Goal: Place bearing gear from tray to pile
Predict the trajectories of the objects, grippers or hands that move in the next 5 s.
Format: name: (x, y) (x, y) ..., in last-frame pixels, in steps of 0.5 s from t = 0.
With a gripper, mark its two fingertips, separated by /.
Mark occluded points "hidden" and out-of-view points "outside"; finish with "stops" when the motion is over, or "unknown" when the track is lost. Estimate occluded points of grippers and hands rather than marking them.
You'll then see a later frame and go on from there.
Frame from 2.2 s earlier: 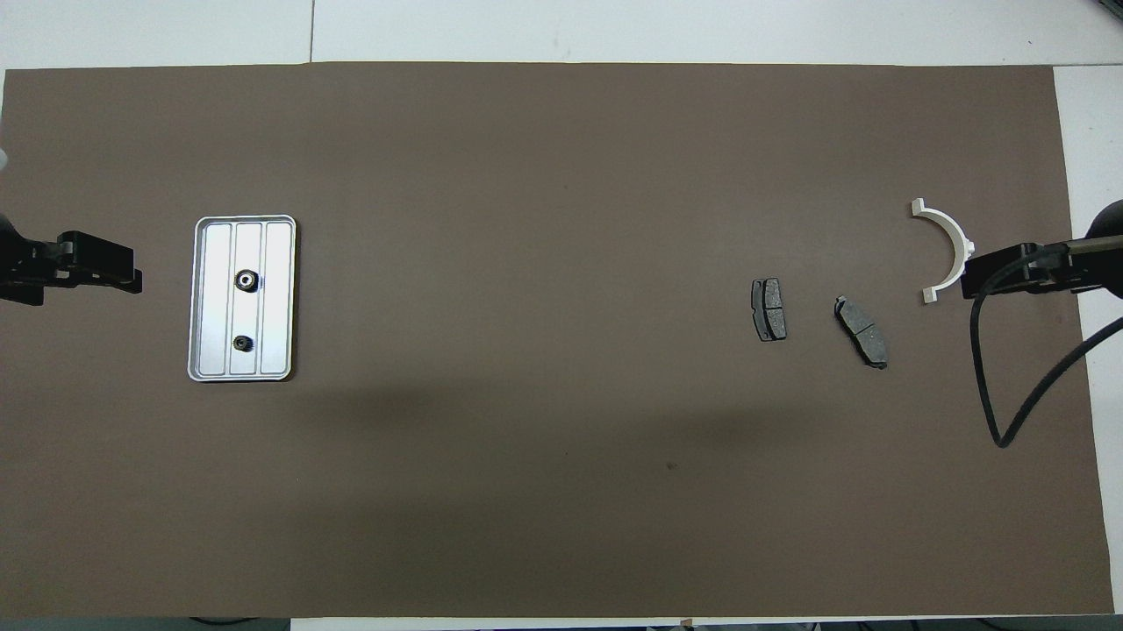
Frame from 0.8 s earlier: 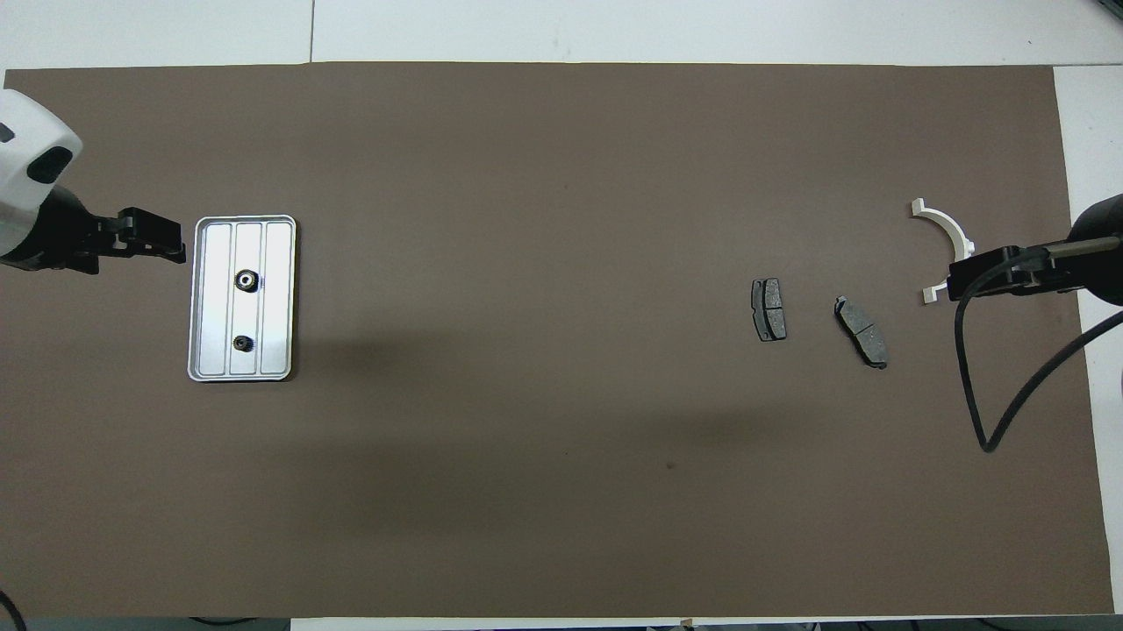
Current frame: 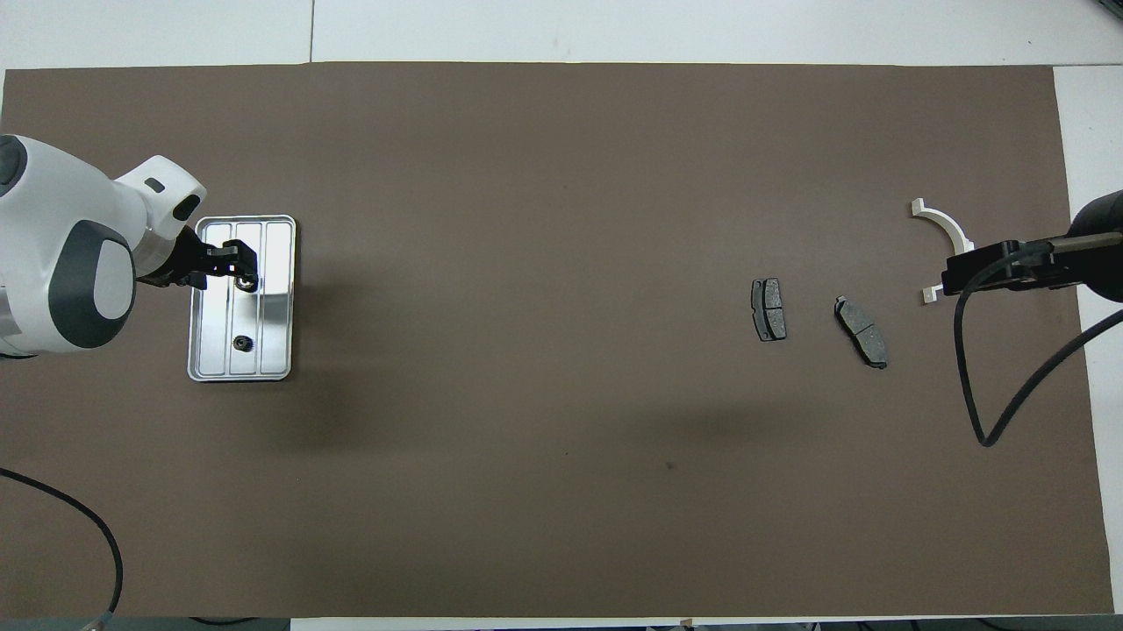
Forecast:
larger black bearing gear with silver centre: (247, 279) (247, 279) (247, 279) (249, 273) (307, 265) (402, 263) hidden (488, 307) (488, 307) (488, 307) hidden
robot's left gripper: (248, 272)/(201, 280) (260, 272)/(216, 279) (259, 275)/(222, 281) (252, 277)/(230, 281) (298, 247)/(274, 255) (471, 267)/(450, 279) (495, 296)/(477, 307) (496, 296)/(467, 314) (381, 296)/(317, 318) (245, 326)/(190, 333) (242, 333)/(207, 338)
robot's right gripper: (1049, 277)/(950, 283) (1050, 278)/(952, 283) (1045, 286)/(948, 292) (1045, 287)/(948, 292) (977, 277)/(888, 282) (872, 278)/(796, 279) (857, 273)/(784, 274) (843, 276)/(770, 277) (760, 288)/(690, 281) (634, 316)/(569, 303) (553, 329)/(492, 313)

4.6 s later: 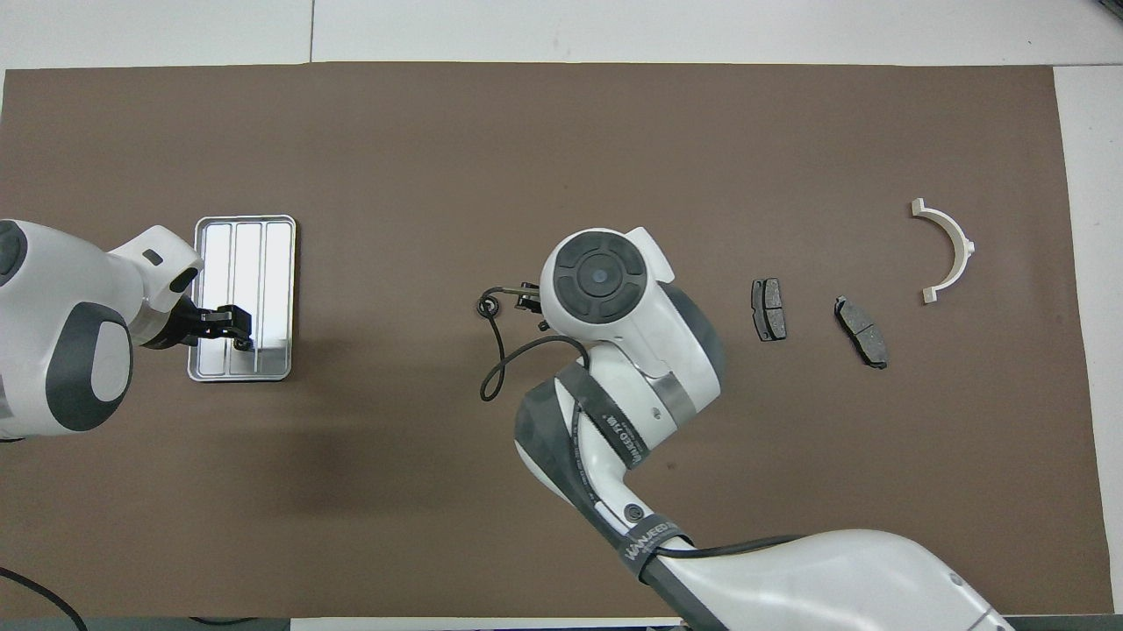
smaller black bearing gear: (242, 342) (242, 342) (242, 342) (242, 342) (231, 339) (179, 325) (208, 316) (226, 312) hidden hidden (495, 307)
robot's left gripper: (241, 330)/(191, 336) (243, 335)/(210, 340) (251, 340)/(219, 346) (251, 341)/(224, 346) (240, 338)/(224, 341) (183, 329)/(164, 333) (182, 327)/(164, 332) (325, 304)/(308, 311) (506, 301)/(493, 309) (503, 301)/(489, 309) (501, 296)/(463, 318)
robot's right gripper: (610, 319)/(546, 305) (545, 325)/(486, 309) (523, 323)/(465, 310) (521, 316)/(468, 303) (515, 310)/(473, 298) (501, 305)/(481, 299) (533, 296)/(512, 291) (741, 197)/(713, 197) (815, 187)/(791, 189) (824, 190)/(802, 192) (823, 186)/(801, 190)

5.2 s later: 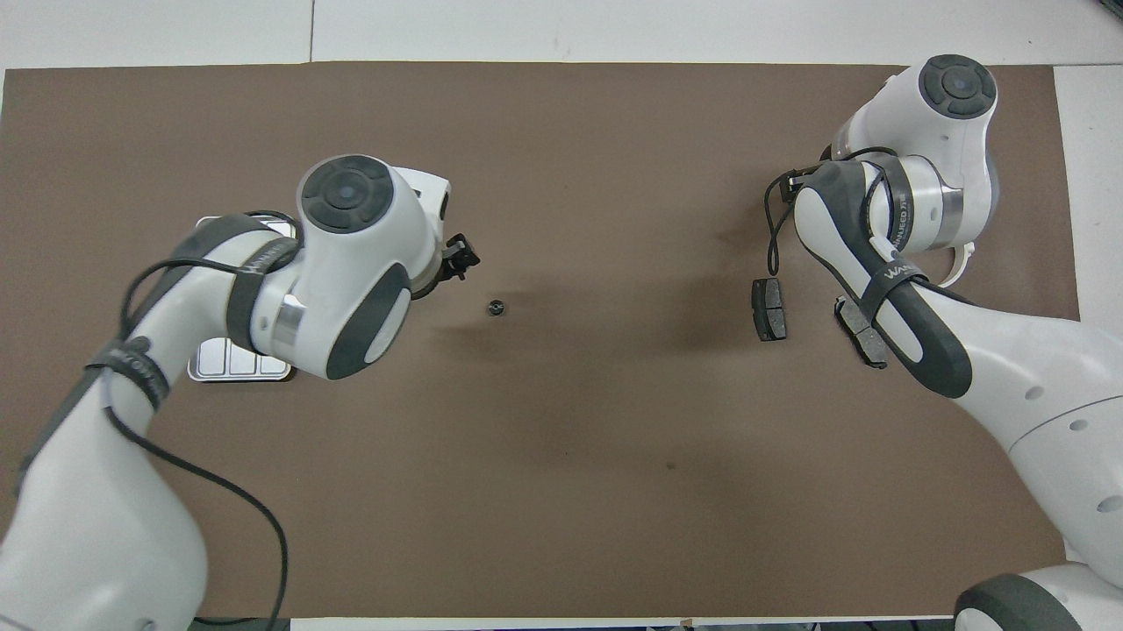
robot's left gripper: (456, 272)/(399, 305) (252, 284)/(173, 311) (171, 312)/(84, 335) (171, 303)/(84, 321) (160, 292)/(69, 308) stops
robot's right gripper: (828, 192)/(791, 198) (736, 224)/(668, 217) (570, 305)/(508, 287) (543, 303)/(484, 283) (533, 313)/(477, 293) (523, 313)/(479, 297) (505, 306)/(491, 301) (619, 234)/(603, 231) (732, 184)/(716, 185) (763, 182)/(748, 184) (776, 179)/(733, 185)

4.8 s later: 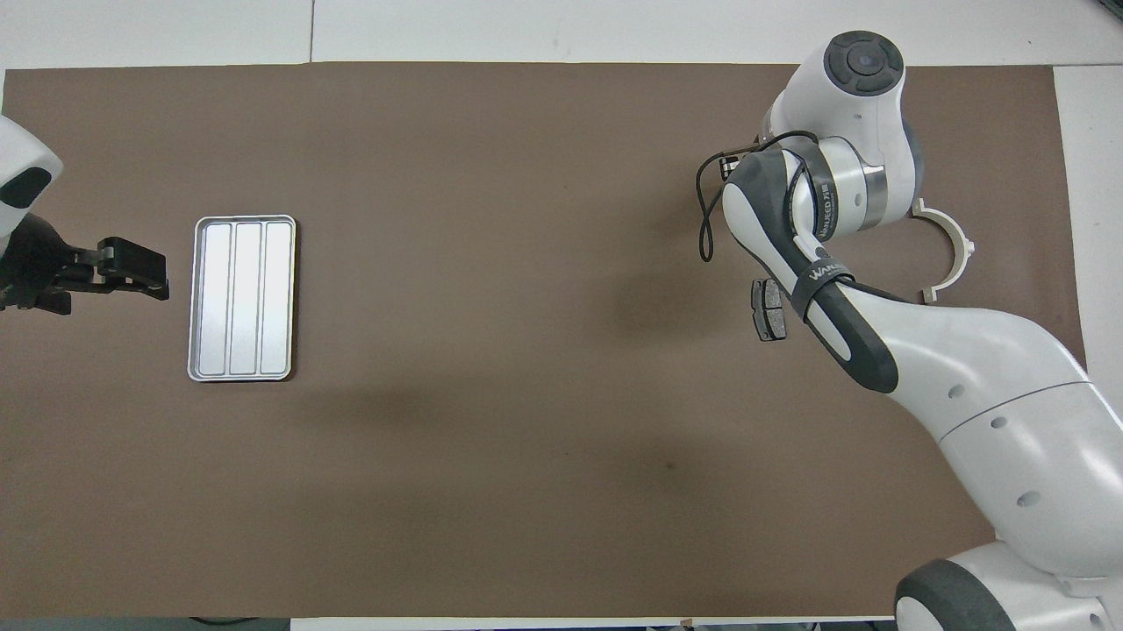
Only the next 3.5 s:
robot's right gripper: (765, 181)/(740, 185) (789, 174)/(730, 183) (816, 167)/(756, 175) (870, 170)/(799, 180) (981, 251)/(887, 262) (1047, 325)/(946, 329) (1052, 314)/(952, 317) unknown

